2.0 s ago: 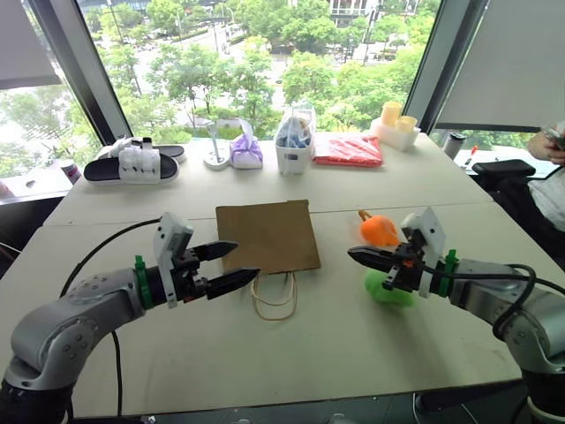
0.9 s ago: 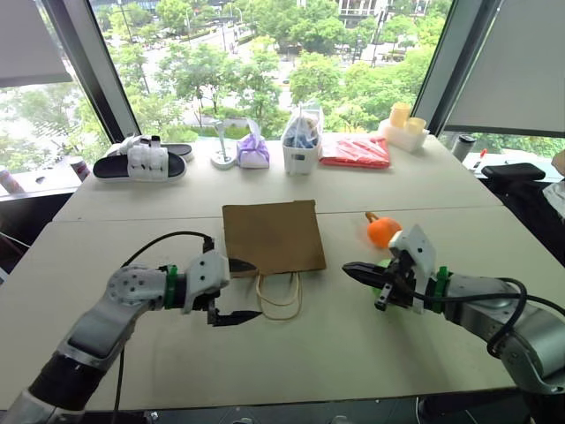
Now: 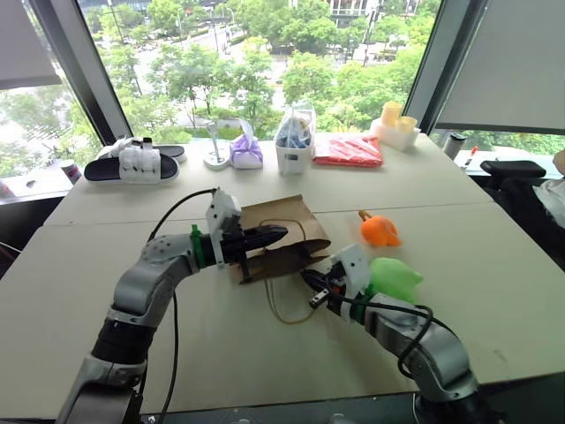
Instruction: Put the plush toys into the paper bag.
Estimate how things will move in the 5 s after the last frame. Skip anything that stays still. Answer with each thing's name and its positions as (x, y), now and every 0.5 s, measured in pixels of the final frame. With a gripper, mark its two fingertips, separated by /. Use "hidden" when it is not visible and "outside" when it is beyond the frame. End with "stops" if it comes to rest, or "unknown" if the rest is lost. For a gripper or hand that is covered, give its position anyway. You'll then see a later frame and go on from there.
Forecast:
brown paper bag: (279, 239) (269, 236) (261, 231) (273, 243) stops
green plush toy: (390, 281) (390, 281) (390, 281) (391, 281) (392, 277) (367, 270) (288, 257) (270, 255) stops
orange plush toy: (378, 230) (378, 230) (378, 230) (378, 230) (378, 230) (378, 230) (378, 230) (377, 230) (372, 230) (365, 229) (339, 231)
left gripper: (288, 229)/(288, 232) (281, 179)/(281, 182) (263, 143)/(265, 147) (289, 202)/(289, 205) (290, 202)/(290, 205) (291, 198)/(291, 201) stops
right gripper: (301, 274)/(303, 271) (278, 263)/(281, 260) (285, 265)/(291, 260) (338, 268)/(365, 252) (363, 290)/(386, 273) (347, 273)/(358, 262) (273, 263)/(282, 252) (262, 261)/(275, 243) (312, 245)/(329, 228) (344, 233)/(358, 221) (317, 236)/(330, 224)

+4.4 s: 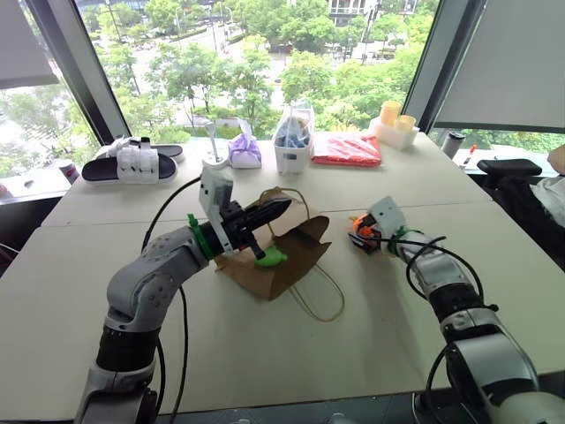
brown paper bag: (272, 246) (272, 246) (271, 246) (270, 245) (271, 245) (271, 245) (270, 242) (283, 251) (295, 260) stops
green plush toy: (268, 254) (269, 255) (269, 255) (269, 258) (269, 257) (268, 257) (266, 252) (282, 250) (302, 255) (300, 257) (298, 259)
orange plush toy: (369, 229) (342, 230) (315, 232) (290, 241) (287, 248) (288, 249) (289, 241) (296, 236) (304, 237) stops
left gripper: (291, 199)/(291, 202) (292, 197)/(292, 201) (293, 196)/(293, 200) (293, 195)/(293, 199) (293, 196)/(293, 199) (294, 197)/(294, 200) (293, 195)/(293, 199) (287, 193)/(287, 196) (272, 212)/(275, 217) (253, 230)/(263, 244) (238, 235)/(258, 255)
right gripper: (348, 233)/(362, 221) (320, 235)/(333, 223) (293, 237)/(305, 226) (268, 246)/(281, 231) (306, 260)/(330, 239) (318, 278)/(340, 261) (323, 256)/(330, 250) (333, 226)/(335, 223) (346, 213)/(351, 208) (369, 211)/(387, 197) (384, 218)/(413, 200)

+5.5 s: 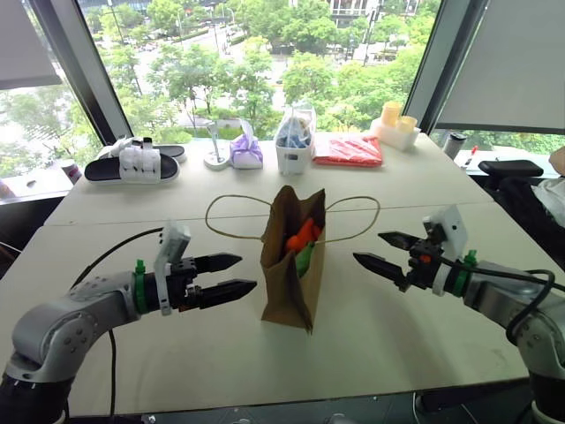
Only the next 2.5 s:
brown paper bag: (292, 259) (295, 260) (299, 258) (304, 257) (313, 255) (321, 253)
left gripper: (243, 258)/(258, 283) (274, 262)/(297, 293) (284, 262)/(294, 276) (287, 260)/(290, 265) (282, 250)/(286, 268) (276, 240)/(282, 271)
right gripper: (353, 254)/(378, 234) (319, 254)/(321, 250) (315, 252)/(318, 249) (327, 252)/(329, 249) (373, 257)/(375, 254) (419, 261)/(421, 258)

